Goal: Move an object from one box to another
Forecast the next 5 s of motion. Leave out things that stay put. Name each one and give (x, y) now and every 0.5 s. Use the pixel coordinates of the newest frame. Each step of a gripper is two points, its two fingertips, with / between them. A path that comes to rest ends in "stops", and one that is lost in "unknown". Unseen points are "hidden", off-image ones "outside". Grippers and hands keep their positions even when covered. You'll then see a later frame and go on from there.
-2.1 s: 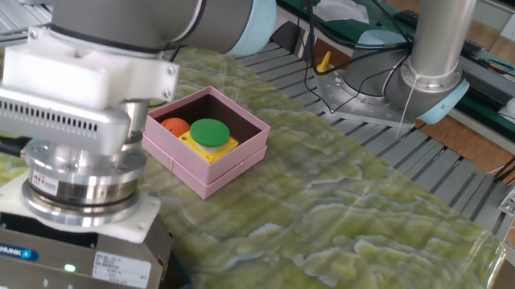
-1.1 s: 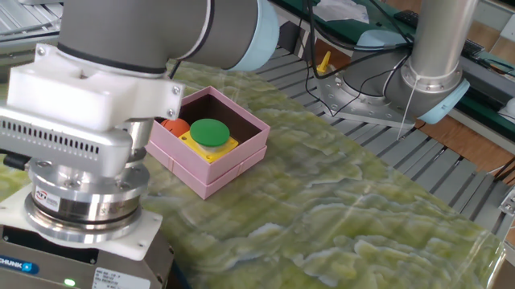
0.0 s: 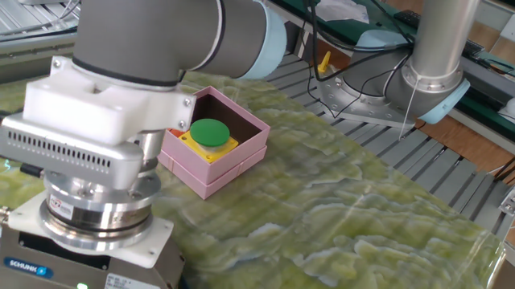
small black and white soccer ball: hidden hidden (70, 283) (68, 235) (64, 204) (75, 195) (82, 188) (85, 186) (88, 183) (93, 181) (96, 179)
robot gripper: outside outside (60, 279)/(93, 287) (57, 231)/(93, 240) (53, 199)/(89, 208) (65, 191)/(101, 201) (71, 184)/(107, 193) (78, 177)/(114, 185) (78, 177)/(114, 185) (81, 176)/(118, 184) (84, 175)/(120, 183)

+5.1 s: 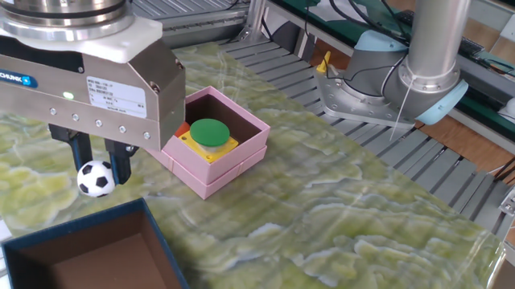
small black and white soccer ball: (97, 178) (98, 181) (122, 158) (146, 136) (156, 124) (152, 122) (167, 110) (194, 93) hidden hidden hidden
robot gripper: (85, 174)/(121, 182) (87, 177)/(122, 185) (111, 154)/(144, 163) (135, 132)/(166, 140) (146, 120)/(176, 128) (143, 118)/(172, 126) (158, 106)/(184, 113) (186, 90)/(208, 96) (192, 90)/(215, 96) (193, 97)/(218, 103) (194, 103)/(220, 110)

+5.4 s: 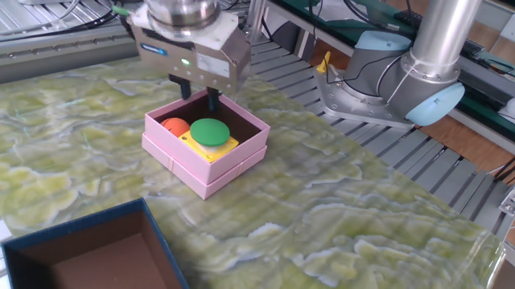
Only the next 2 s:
robot gripper: (187, 101)/(213, 109) (148, 96)/(171, 108) (115, 82)/(130, 92) (98, 78)/(108, 85) (92, 78)/(101, 84)

